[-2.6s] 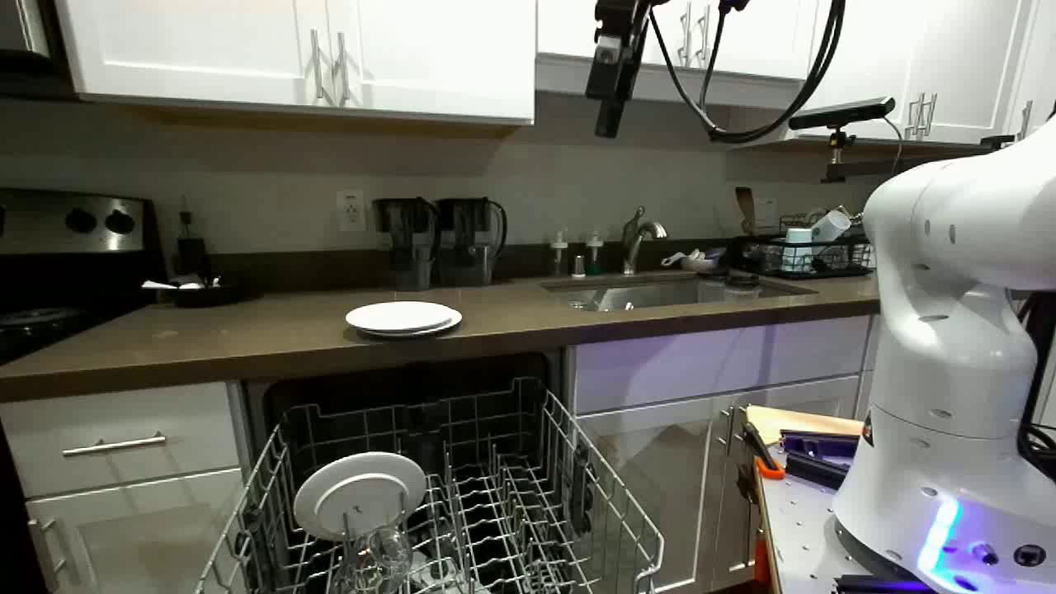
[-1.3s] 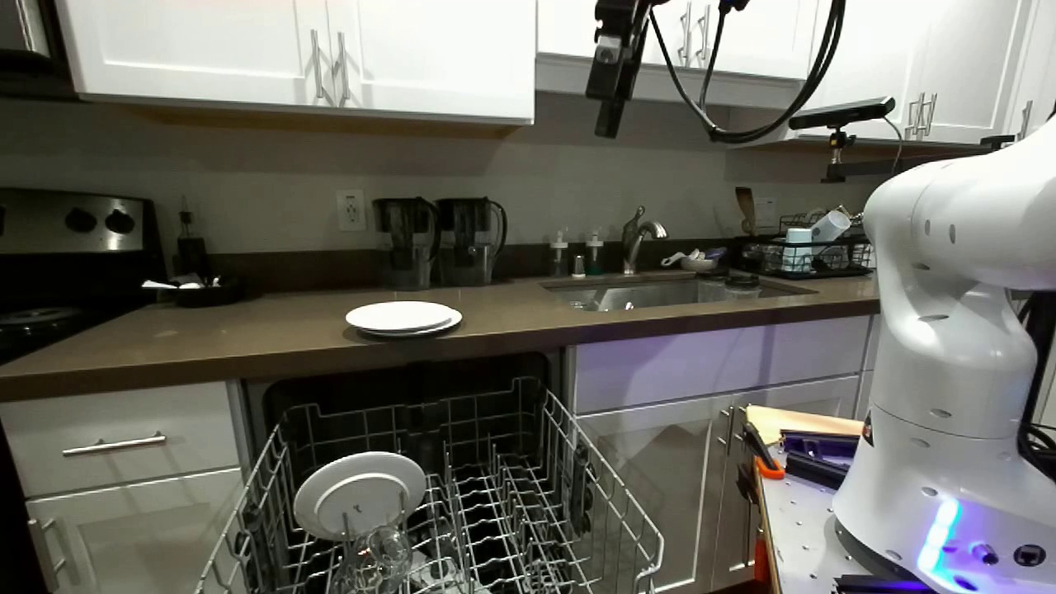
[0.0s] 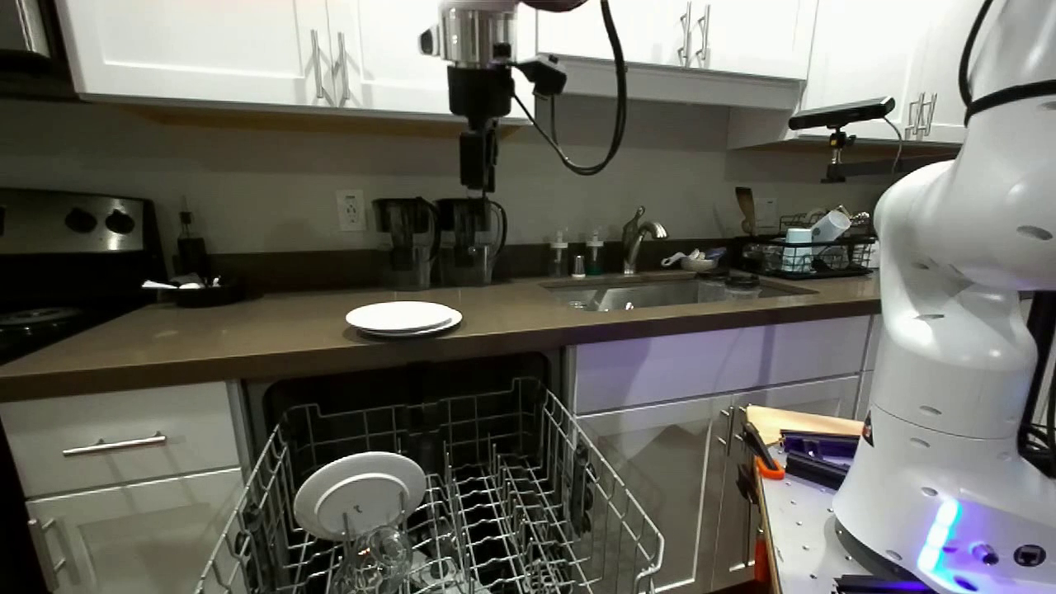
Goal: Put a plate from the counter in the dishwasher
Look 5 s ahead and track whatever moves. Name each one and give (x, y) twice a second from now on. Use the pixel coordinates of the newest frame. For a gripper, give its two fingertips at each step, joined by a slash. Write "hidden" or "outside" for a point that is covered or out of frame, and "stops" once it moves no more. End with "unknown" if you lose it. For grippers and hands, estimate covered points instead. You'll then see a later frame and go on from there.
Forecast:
gripper: (488, 192)/(477, 214) (437, 195)/(427, 229) (421, 208)/(409, 241) (432, 252)/(421, 290) (410, 275)/(397, 317) (395, 281)/(380, 324) (385, 285)/(368, 326) (387, 288)/(366, 329) (386, 304)/(371, 329) (384, 312)/(371, 333) (375, 322)/(373, 327)

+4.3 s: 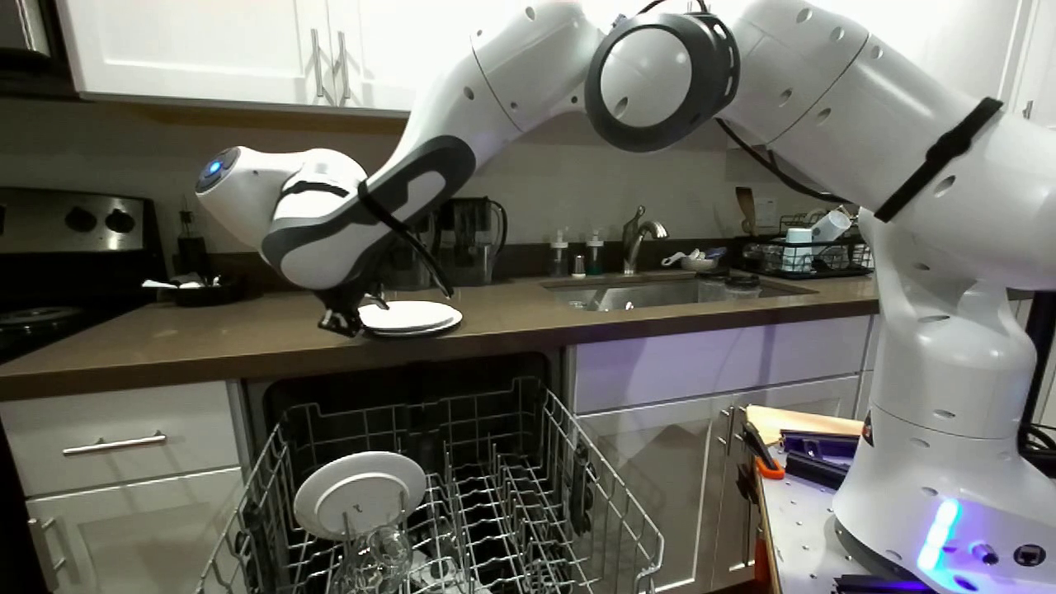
gripper: (385, 309)/(372, 332) (379, 321)/(373, 331) (371, 319)/(369, 323) (361, 323)/(358, 327) (366, 324)/(353, 345) (365, 327)/(354, 345) (370, 312)/(354, 342) (375, 299)/(356, 341) (370, 304)/(359, 331) stops

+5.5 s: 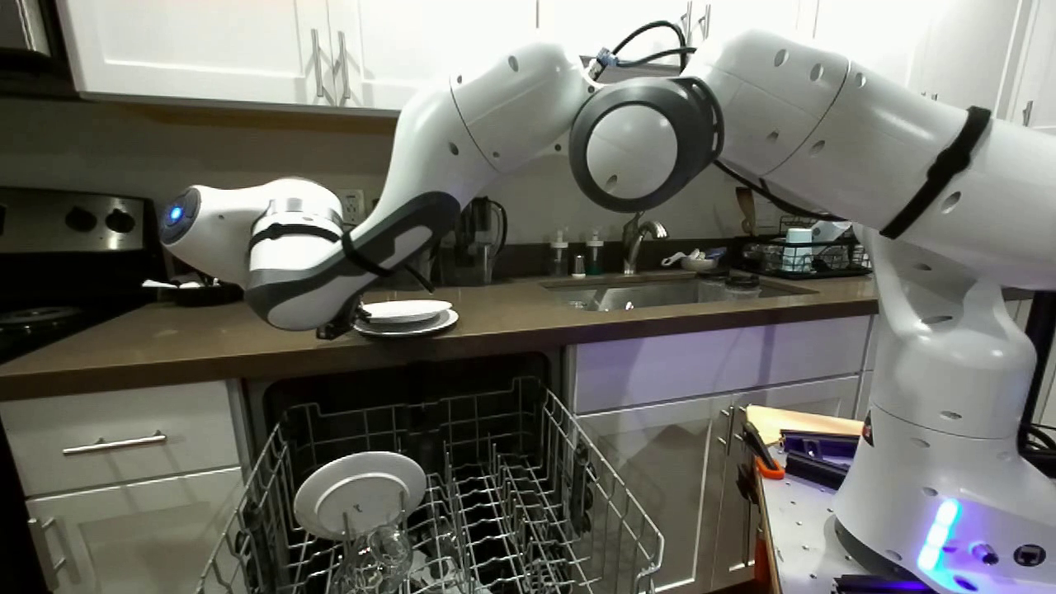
gripper: (367, 317)/(366, 319) (375, 309)/(374, 313) (371, 301)/(370, 305) (362, 296)/(358, 312) (376, 291)/(374, 300) (380, 285)/(373, 315) (375, 277)/(363, 320) stops

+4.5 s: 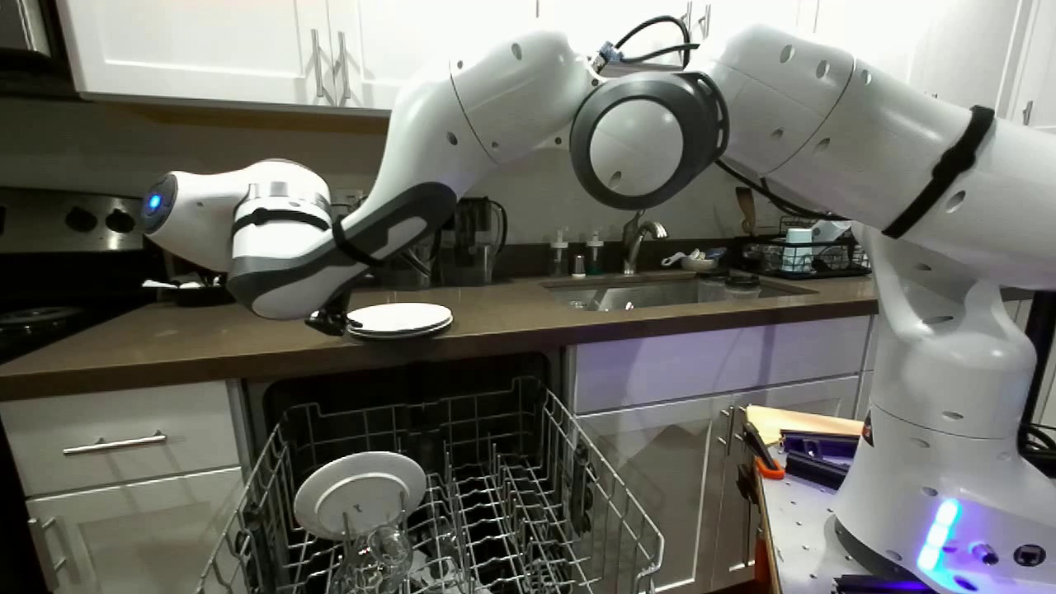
gripper: (370, 276)/(359, 322) (371, 277)/(360, 323) (371, 280)/(359, 326) (373, 290)/(362, 325) (372, 289)/(358, 327) (371, 297)/(359, 328) (367, 306)/(355, 329) (363, 315)/(356, 327) (361, 319)/(358, 325) stops

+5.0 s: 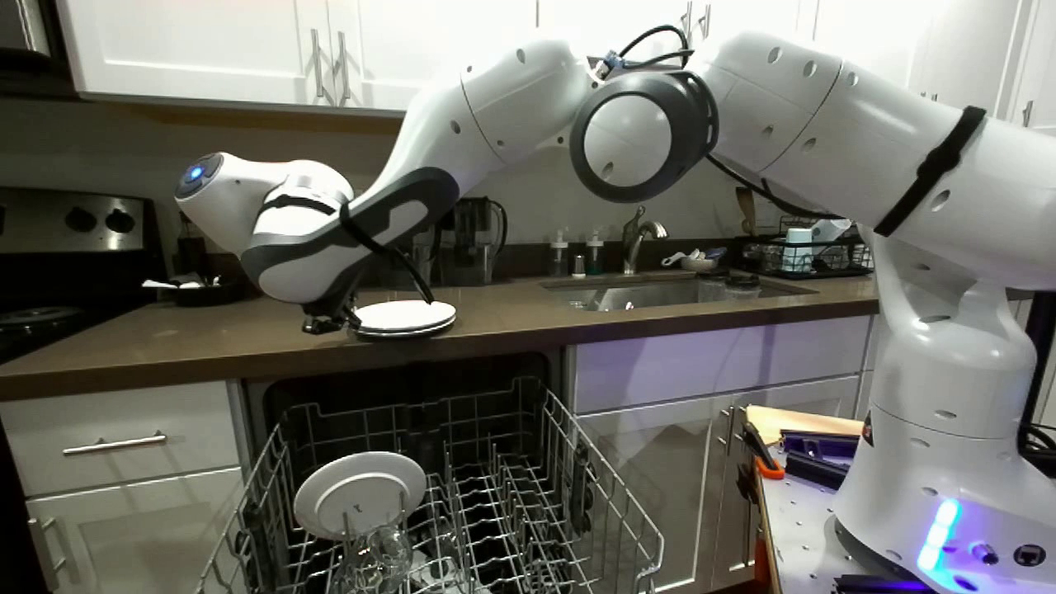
gripper: (358, 322)/(356, 325) (362, 313)/(350, 334) (364, 316)/(356, 330) (361, 322)/(360, 324) (366, 313)/(359, 327) (368, 314)/(362, 325) (367, 322)/(365, 325) (366, 322)/(364, 325) (358, 322)/(356, 326) (361, 315)/(352, 331) (366, 301)/(349, 331)

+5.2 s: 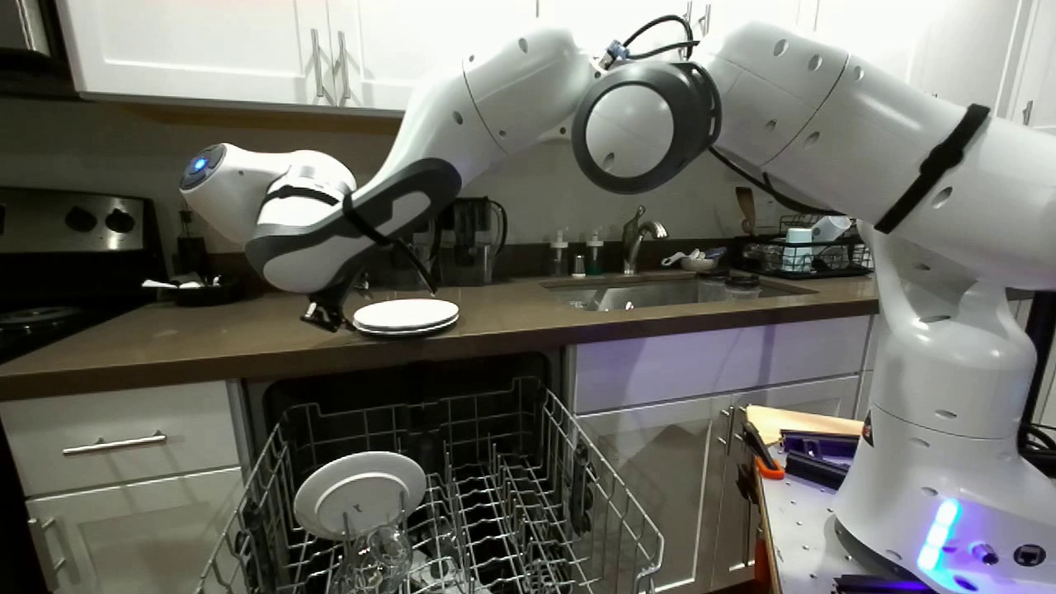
gripper: (369, 298)/(353, 327) (378, 299)/(365, 323) (382, 303)/(371, 326) (387, 310)/(379, 327) (389, 321)/(388, 323) (386, 317)/(385, 321) (375, 311)/(373, 315) (377, 301)/(371, 322) (377, 303)/(372, 319) (376, 301)/(370, 318) (375, 302)/(366, 326)

